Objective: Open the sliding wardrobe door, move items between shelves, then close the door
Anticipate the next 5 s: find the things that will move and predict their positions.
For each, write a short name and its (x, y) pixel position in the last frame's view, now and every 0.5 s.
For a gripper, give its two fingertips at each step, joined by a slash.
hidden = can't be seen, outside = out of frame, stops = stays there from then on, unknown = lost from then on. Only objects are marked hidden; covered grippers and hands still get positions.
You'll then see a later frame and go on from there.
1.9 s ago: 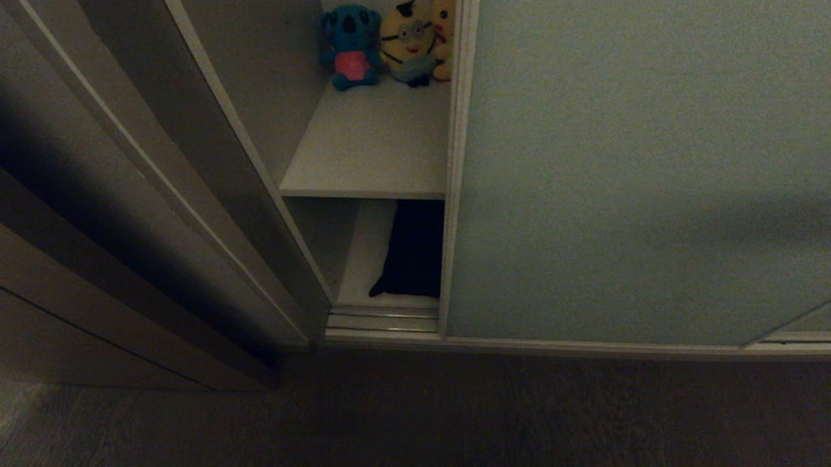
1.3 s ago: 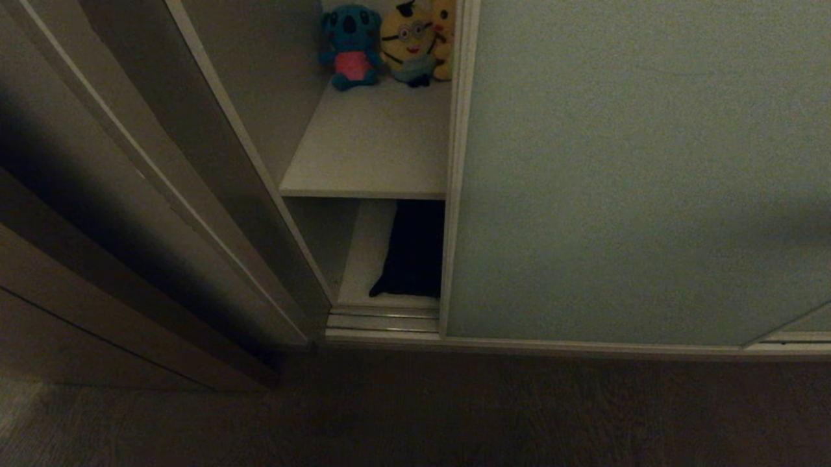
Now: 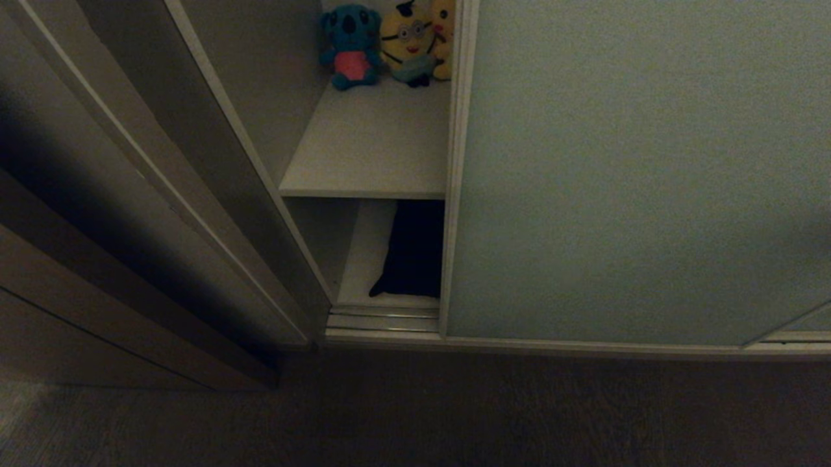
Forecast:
pale green sliding wardrobe door: (635, 173) (635, 173) (635, 173) (635, 173) (635, 173) (635, 173) (635, 173) (634, 173) (633, 173) (620, 173) (593, 173)

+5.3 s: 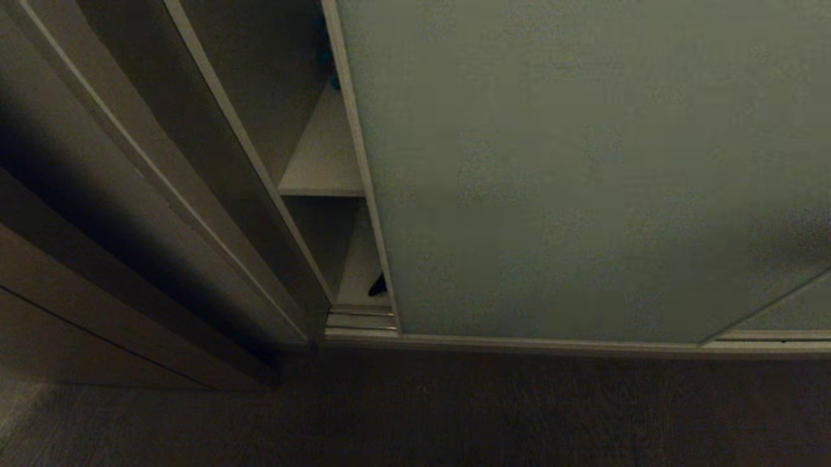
pale green sliding wardrobe door: (576, 173) (541, 172) (505, 172) (471, 171) stops

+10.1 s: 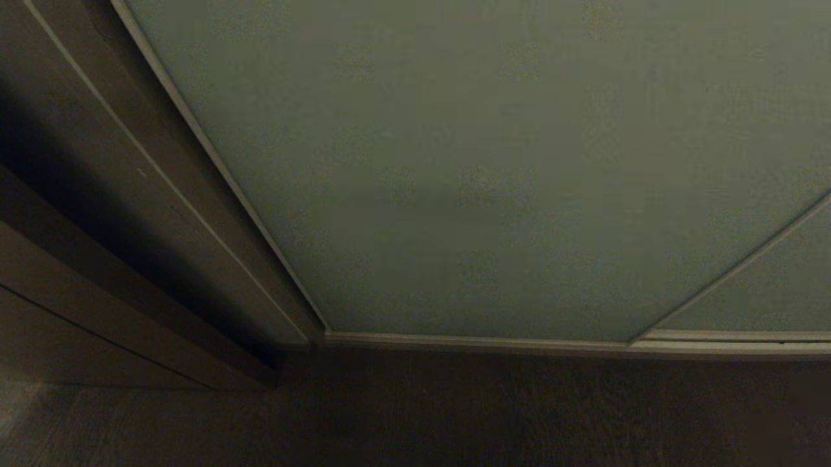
pale green sliding wardrobe door: (471, 171) (471, 171) (471, 171) (471, 171) (478, 171) (486, 171) (497, 171) (524, 172) (551, 172) (567, 173) (578, 173)

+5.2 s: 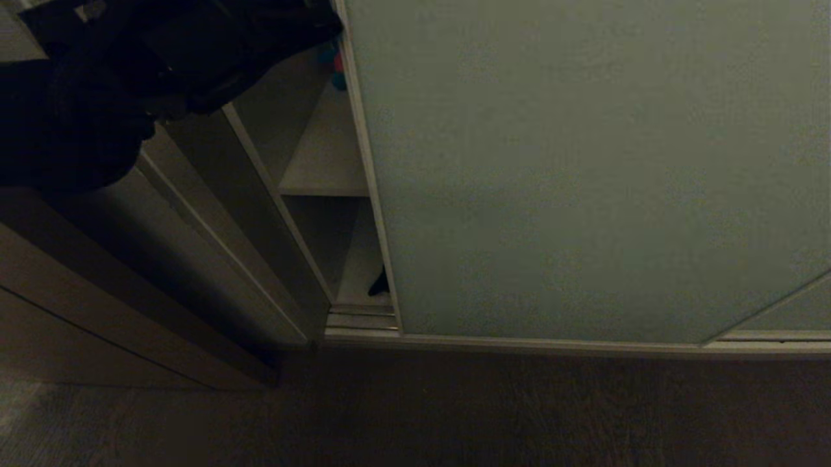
pale green sliding wardrobe door: (583, 173) (609, 173) (633, 173) (651, 173) (665, 173) (676, 173) (686, 173) (695, 179) (702, 204) (708, 221) (711, 227)
robot's left gripper: outside outside outside outside outside (181, 79)/(183, 79) (38, 307)/(39, 307) (72, 466)/(73, 466) outside outside outside

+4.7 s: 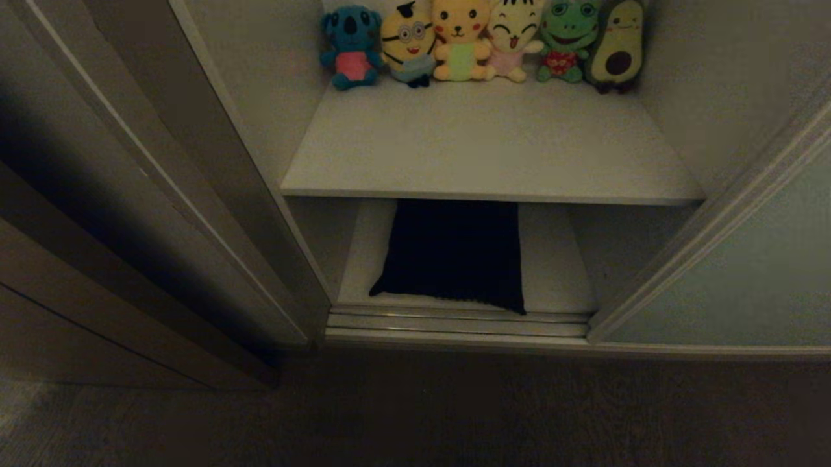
pale green sliding wardrobe door: (709, 224) (712, 228) (712, 228) (712, 228) (712, 228) (712, 228) (712, 228) (716, 240) (719, 246) (725, 247) (732, 248)

